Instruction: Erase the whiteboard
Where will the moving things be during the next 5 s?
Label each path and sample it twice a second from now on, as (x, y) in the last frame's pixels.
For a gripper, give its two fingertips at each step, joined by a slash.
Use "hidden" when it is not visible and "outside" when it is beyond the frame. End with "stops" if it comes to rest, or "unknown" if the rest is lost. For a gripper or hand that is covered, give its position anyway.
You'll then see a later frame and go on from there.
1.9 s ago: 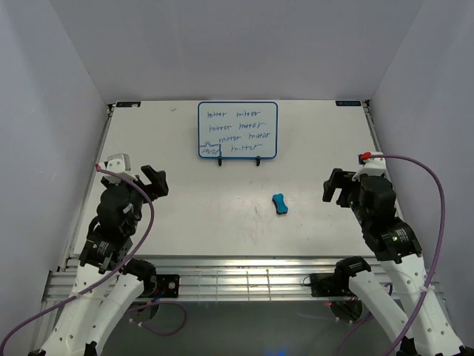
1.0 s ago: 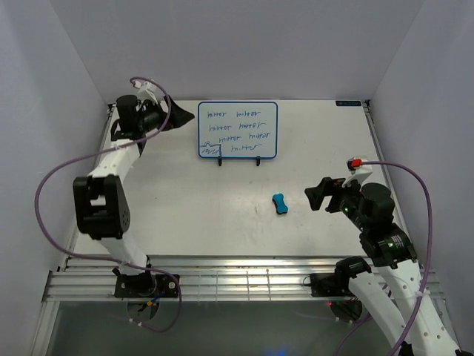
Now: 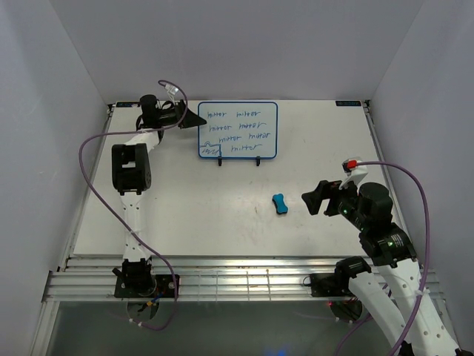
robot's left gripper: (202, 121)/(205, 122) (205, 126)/(206, 125) (205, 131)/(206, 131) (206, 135)/(206, 134) (206, 135)/(206, 134) (212, 135)/(212, 134) (211, 134)/(211, 134) stops

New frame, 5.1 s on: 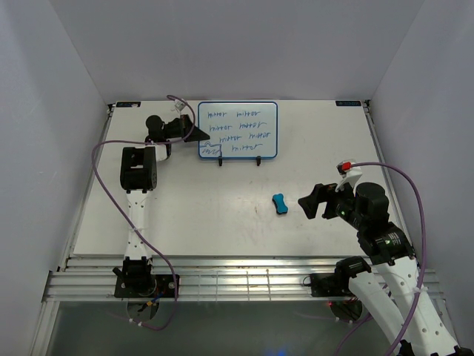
blue-framed whiteboard: (238, 130) (237, 128) (237, 113) (238, 95) (230, 155) (220, 175) (225, 186) stops
robot's left gripper: (209, 136)/(209, 136) (209, 133)/(209, 133) (208, 120)/(208, 120) (205, 106)/(205, 106) (199, 164)/(199, 164) (195, 190)/(195, 190) (200, 195)/(201, 195) stops
robot's right gripper: (299, 199)/(321, 194) (299, 199)/(321, 194) (299, 199)/(322, 194) (302, 194)/(325, 190) (305, 196)/(328, 193) (291, 205)/(307, 202) (278, 205)/(293, 201) (274, 202)/(288, 198) (274, 202)/(284, 199) (276, 202)/(282, 200) (278, 197)/(284, 195)

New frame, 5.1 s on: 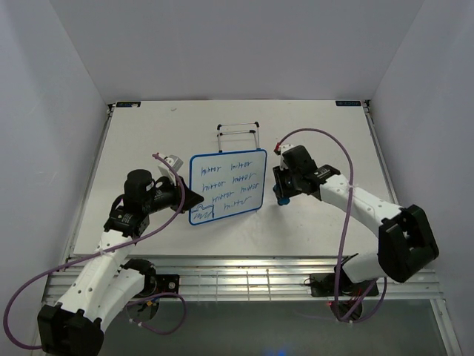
blue bone-shaped eraser: (281, 195) (237, 177) (212, 171) (207, 172) (219, 168) (224, 171) (201, 178) (223, 173) (256, 169) (230, 174) (216, 179)
robot's right gripper: (277, 193)/(283, 191) (234, 174)/(239, 170) (209, 171)/(214, 165) (204, 172)/(209, 167) (219, 166)/(224, 162) (231, 168)/(236, 165) (190, 177)/(195, 173) (223, 168)/(228, 165) (257, 167)/(262, 165) (210, 175)/(215, 171) (213, 176)/(217, 173)

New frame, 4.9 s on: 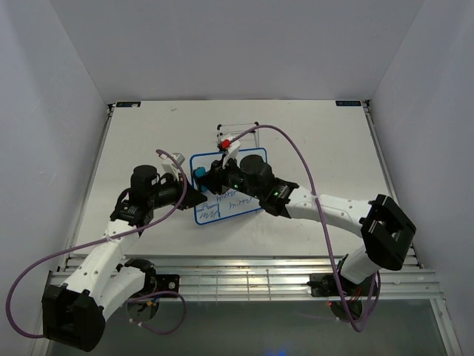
blue-framed whiteboard: (230, 185) (230, 185) (224, 177) (227, 181) (231, 184) (232, 188) (237, 192) (235, 190) (233, 187) (233, 183) (235, 182)
blue bone-shaped eraser: (201, 179) (257, 179) (213, 179) (203, 178) (214, 177) (193, 175) (215, 177) (249, 179) (267, 181) (246, 185) (247, 189)
robot's right gripper: (200, 177)/(205, 174) (255, 177)/(260, 176) (209, 177)/(214, 174) (196, 177)/(201, 174) (213, 174)/(219, 172) (188, 173)/(194, 170) (211, 174)/(216, 172) (272, 180)/(277, 180) (264, 177)/(268, 177) (244, 182)/(249, 180) (268, 183)/(273, 183)

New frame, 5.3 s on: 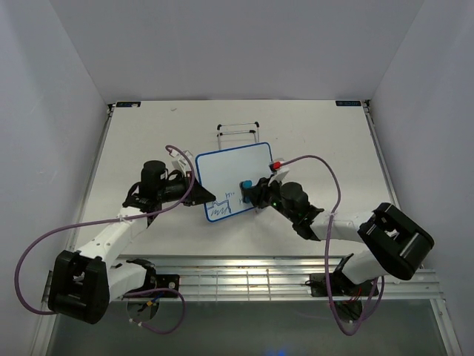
blue-framed whiteboard: (236, 182) (241, 189) (241, 191) (242, 194) (242, 194) (239, 190) stops
blue bone-shaped eraser: (247, 191) (239, 193) (237, 195) (230, 202) (253, 207) (253, 207) (248, 202) (269, 196) (255, 204) (228, 214) (224, 215)
robot's left gripper: (215, 197)/(215, 197) (217, 202)/(217, 202) (217, 205)/(218, 205) (216, 206)/(216, 206) (218, 206)/(218, 206) (217, 202)/(217, 202) (217, 206)/(217, 206) stops
robot's right gripper: (244, 189)/(249, 187) (235, 188)/(239, 186) (244, 192)/(249, 191) (216, 197)/(221, 195) (260, 204)/(265, 203) (251, 204)/(256, 203) (232, 204)/(237, 202) (272, 190)/(276, 191) (261, 199)/(265, 198) (222, 213)/(226, 211) (221, 214)/(226, 212)

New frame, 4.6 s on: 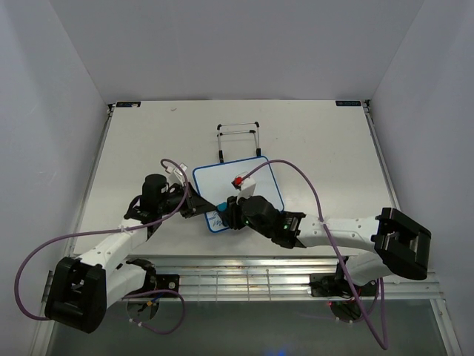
blue bone-shaped eraser: (224, 214) (223, 215) (224, 216) (225, 218) (227, 217) (225, 216) (222, 218) (206, 234) (212, 247) (237, 228) (232, 226)
robot's right gripper: (221, 213)/(226, 211) (220, 214)/(225, 211) (220, 214)/(225, 212) (223, 217)/(228, 215) (225, 215)/(231, 213) (223, 214)/(228, 212) (219, 217)/(224, 214) (208, 224)/(213, 221) (207, 250)/(211, 246) (234, 228)/(239, 224) (247, 213)/(251, 210)

